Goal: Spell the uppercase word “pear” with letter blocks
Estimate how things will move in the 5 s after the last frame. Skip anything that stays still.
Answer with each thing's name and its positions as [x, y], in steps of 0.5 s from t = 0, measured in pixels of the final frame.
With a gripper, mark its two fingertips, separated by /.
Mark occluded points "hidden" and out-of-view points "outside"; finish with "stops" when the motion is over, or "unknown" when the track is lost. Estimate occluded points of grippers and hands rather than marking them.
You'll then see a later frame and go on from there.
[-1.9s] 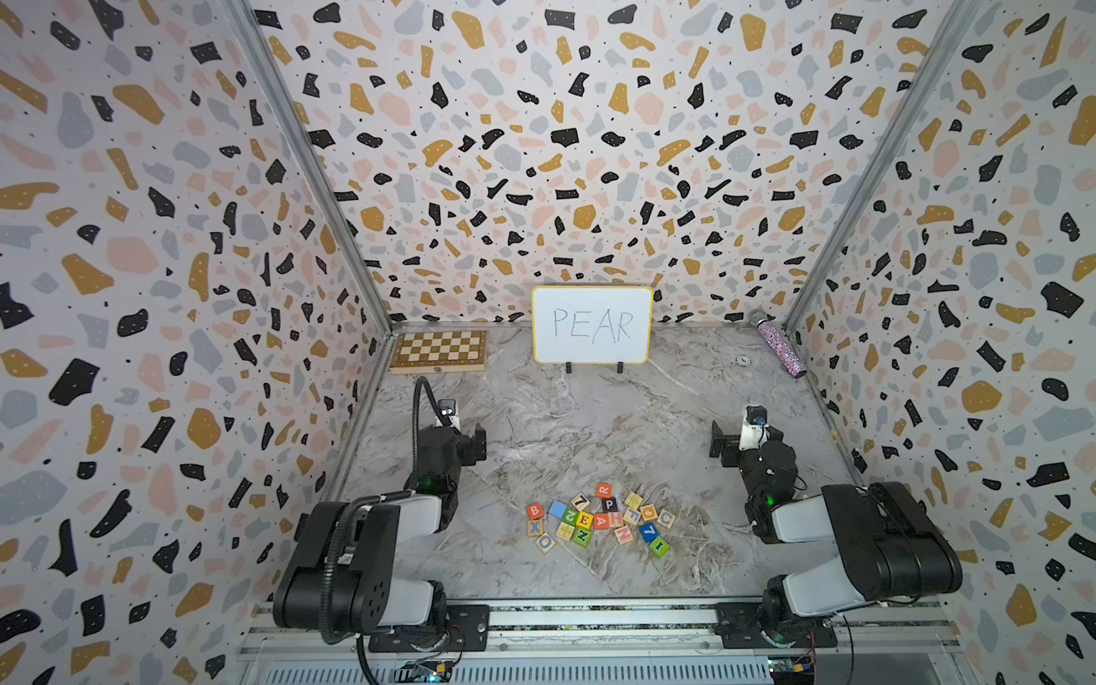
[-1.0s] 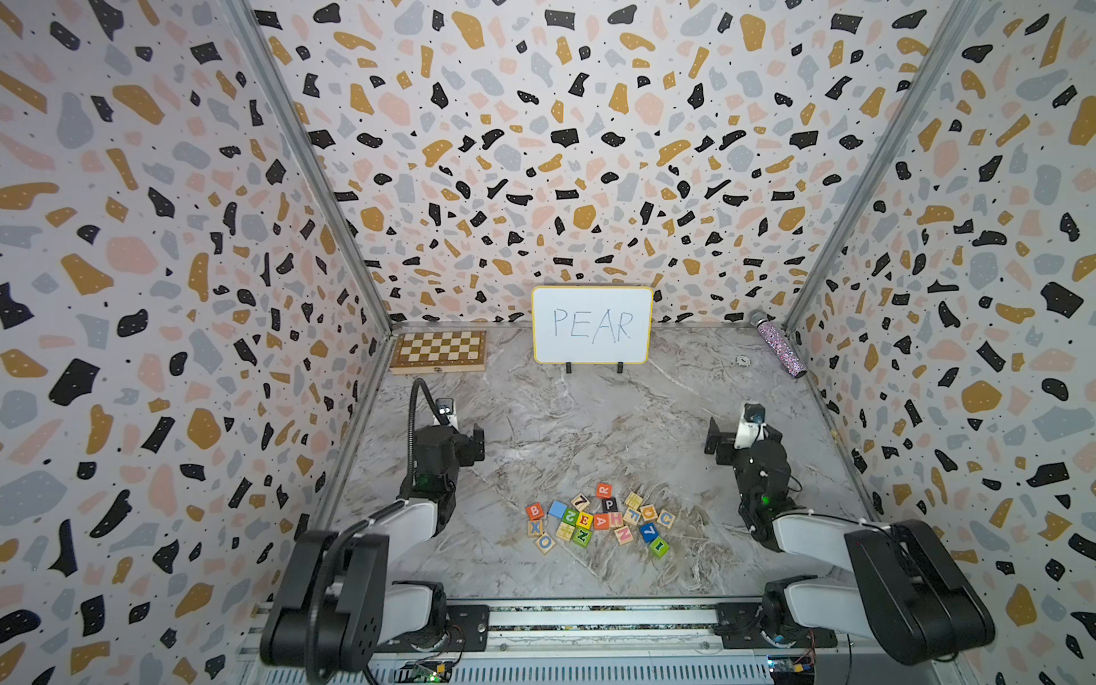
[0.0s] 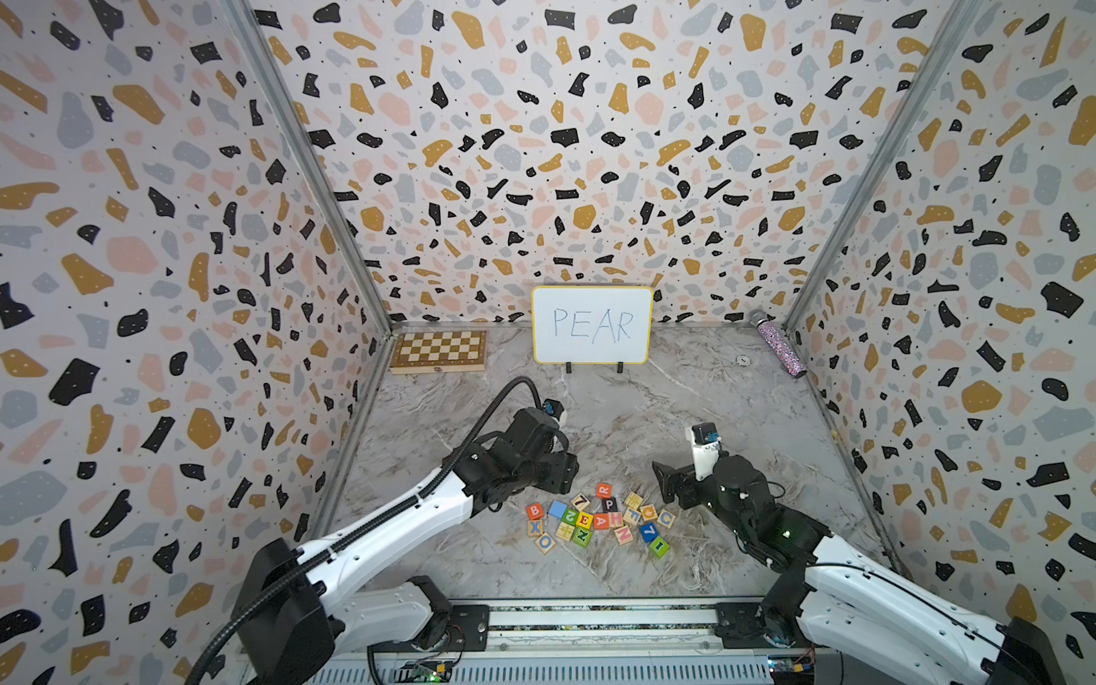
robot's left gripper: [544, 458]/[576, 467] [578, 490]/[603, 499] [589, 491]/[615, 498] [601, 494]/[625, 500] [599, 500]/[621, 505] [602, 500]/[624, 504] [600, 505]/[621, 510] [604, 506]/[616, 509] [604, 503]/[616, 506] [603, 485]/[614, 488] [592, 458]/[604, 461]
robot's right gripper: [654, 464]/[693, 452] [643, 498]/[674, 484] [631, 523]/[659, 499] [641, 526]/[666, 501] [639, 528]/[665, 503] [638, 528]/[664, 503] [638, 528]/[664, 503] [638, 529]/[664, 503] [639, 527]/[665, 502] [638, 521]/[669, 494] [638, 480]/[673, 458]

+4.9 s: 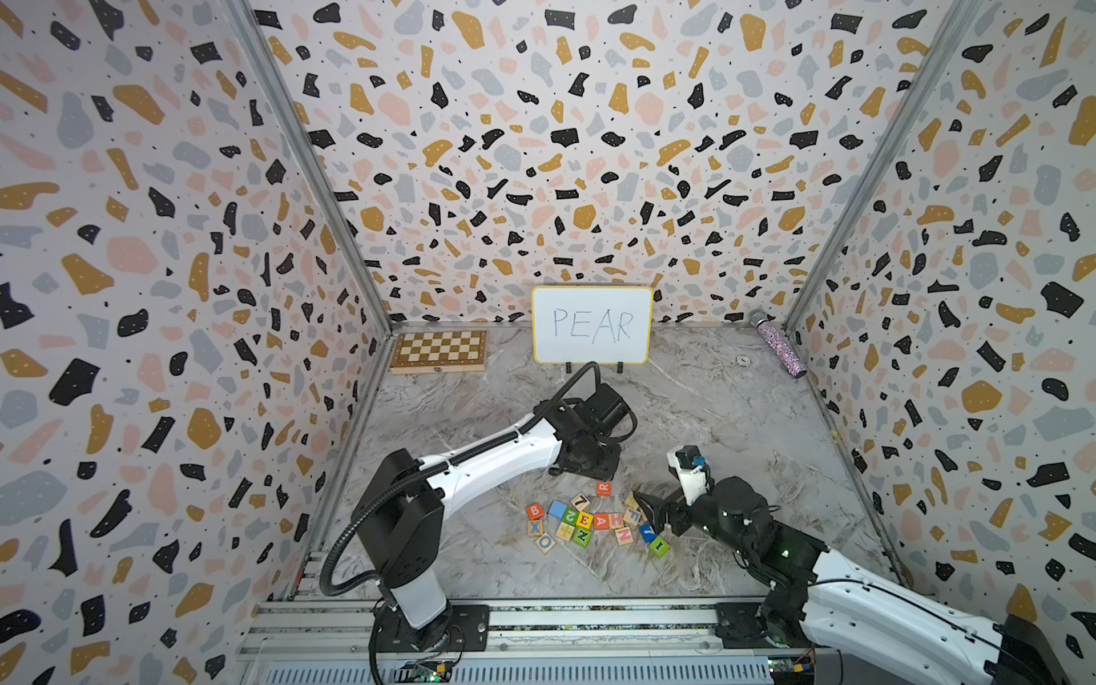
robot's left gripper: [595, 466]/[607, 469] [577, 432]/[588, 434] [565, 413]/[576, 414] [552, 409]/[562, 410] [553, 413]/[563, 413] stops
robot's right gripper: [636, 492]/[670, 468] [626, 461]/[660, 442] [593, 445]/[622, 424] [580, 440]/[608, 419] [575, 439]/[602, 418] [572, 441]/[600, 420] stops

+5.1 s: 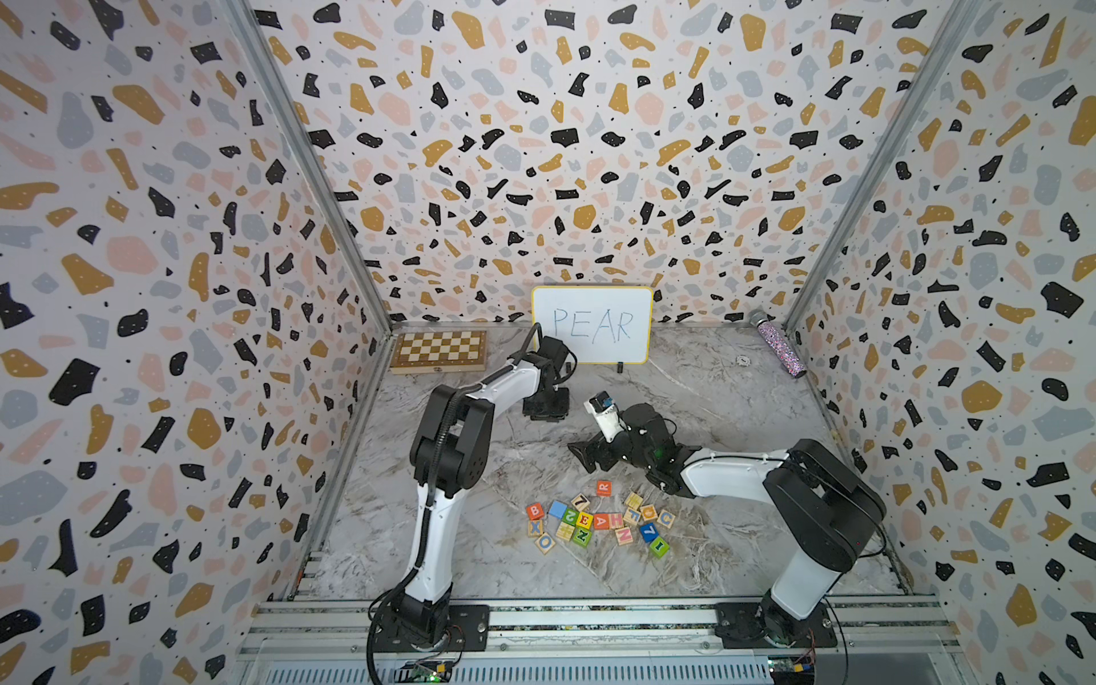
robot's left gripper: [548, 418]/[561, 417] [544, 414]/[561, 414] [534, 407]/[556, 407] [542, 442]/[569, 448] [558, 490]/[579, 500] [570, 513]/[589, 522] stops
robot's right gripper: [568, 446]/[596, 422] [569, 440]/[598, 416] [589, 448]/[618, 424] [611, 487]/[639, 458] [612, 519]/[638, 492] [617, 566]/[640, 531] [619, 559]/[645, 524] stops

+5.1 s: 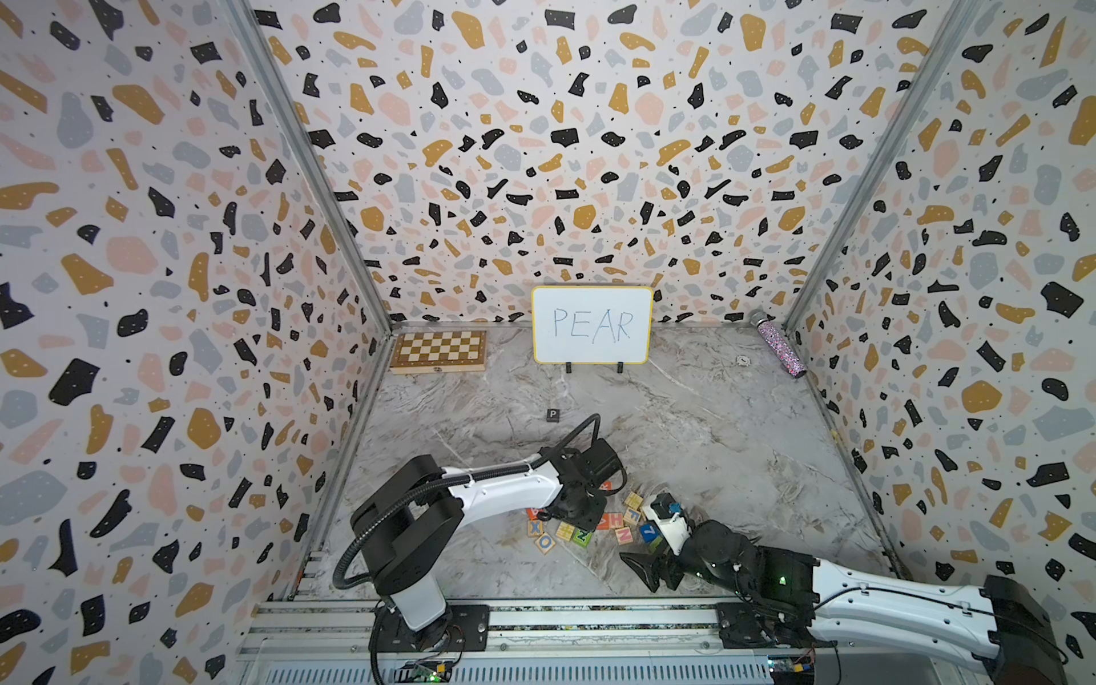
robot's left gripper: [576, 515]/[590, 522] [575, 517]/[590, 524] [577, 518]/[592, 525] [578, 521]/[593, 529] [576, 524]/[592, 532] [577, 525]/[590, 531] [578, 522]/[589, 527] [581, 505]/[592, 510] [575, 453]/[586, 458] [573, 414]/[584, 417] [576, 413]/[587, 415]
robot's right gripper: [621, 554]/[647, 520] [622, 554]/[647, 520] [622, 555]/[647, 520] [622, 556]/[647, 521] [622, 556]/[647, 521] [622, 557]/[647, 521] [622, 554]/[650, 518] [636, 512]/[666, 490] [615, 479]/[644, 458] [609, 448]/[641, 433] [607, 439]/[639, 429]

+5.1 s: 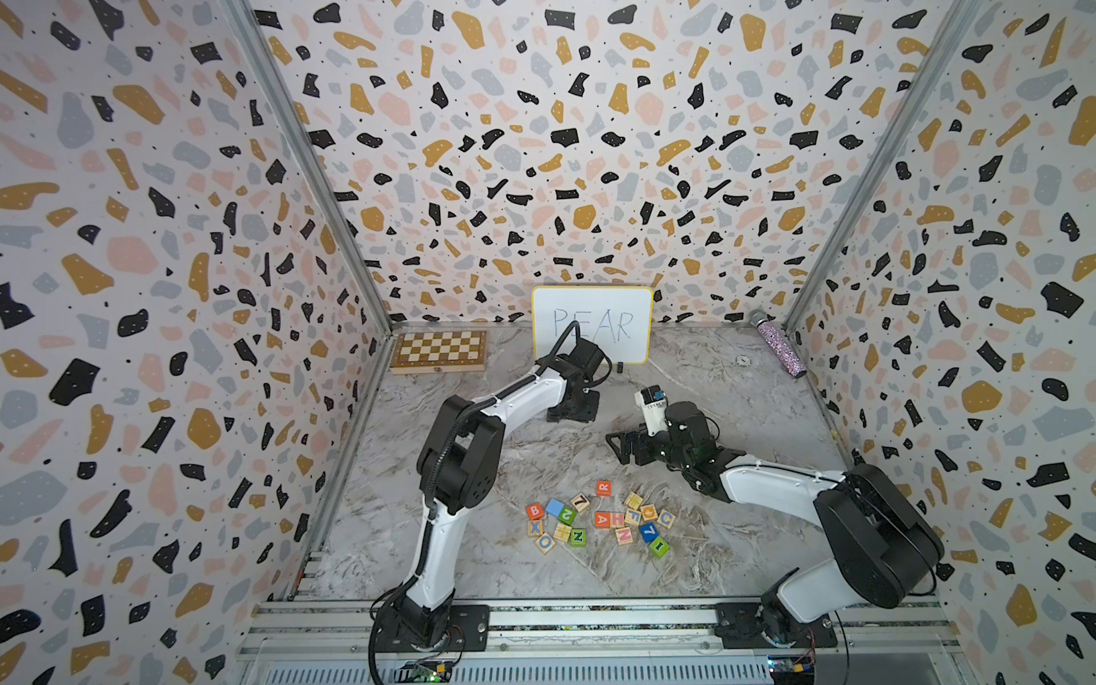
robot's left gripper: [575, 413]/[586, 415] [574, 414]/[585, 416] [572, 420]/[582, 421] [570, 419]/[580, 420] [570, 418]/[582, 419] [569, 418]/[584, 419] [570, 408]/[586, 409] [558, 402]/[570, 403] [544, 412]/[553, 413] [537, 448]/[552, 453] [540, 486]/[565, 507]
robot's right gripper: [607, 437]/[639, 427] [608, 432]/[642, 420] [608, 435]/[642, 421] [607, 436]/[642, 422] [607, 436]/[642, 421] [606, 437]/[641, 422] [604, 439]/[638, 423] [599, 440]/[631, 422] [591, 441]/[622, 421] [600, 468]/[627, 450] [601, 516]/[619, 499]

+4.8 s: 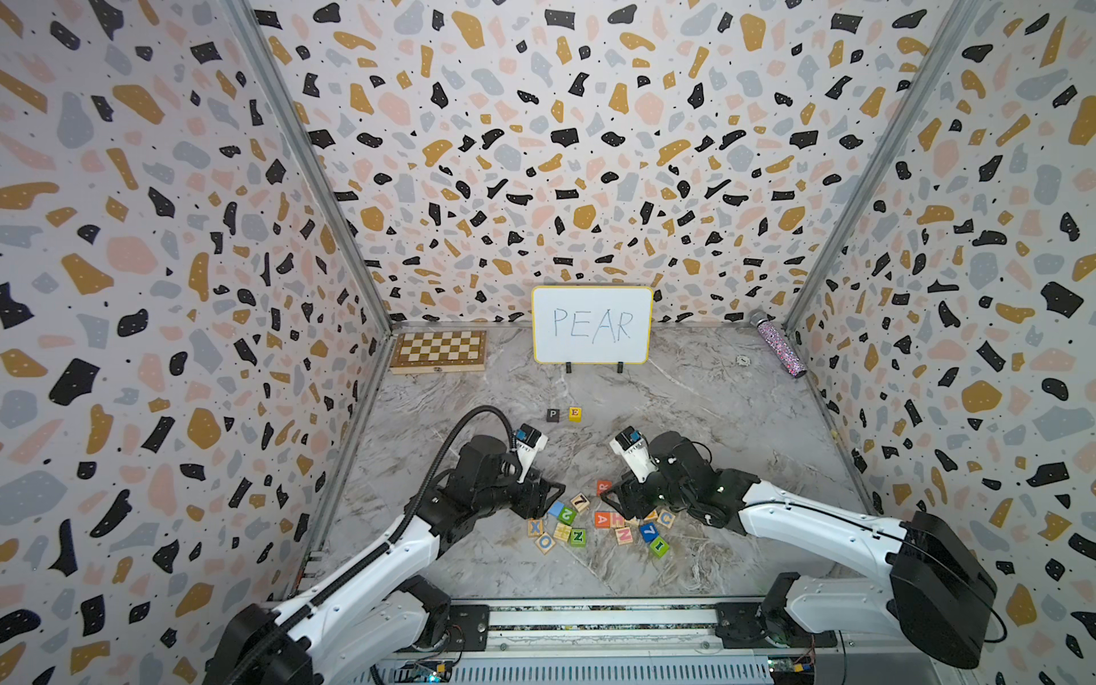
orange letter A block: [603, 519] [603, 519] hidden hidden hidden hidden hidden hidden [614, 409] [606, 409] [602, 411]
robot's left gripper: [540, 475]/[563, 489] [543, 493]/[571, 521] [544, 494]/[571, 524] [544, 496]/[571, 526] [543, 496]/[570, 525] [548, 484]/[575, 518] [560, 432]/[591, 461] [560, 423]/[591, 445] [550, 420]/[583, 439] [541, 412]/[575, 429] [541, 412]/[576, 428]
robot's right gripper: [601, 497]/[622, 481] [594, 517]/[610, 498] [594, 531]/[608, 508] [594, 527]/[603, 511] [595, 525]/[601, 513] [590, 495]/[596, 483] [592, 413]/[597, 402] [609, 421]/[613, 410] [609, 415]/[610, 403] [602, 414]/[602, 403] [594, 422]/[593, 411]

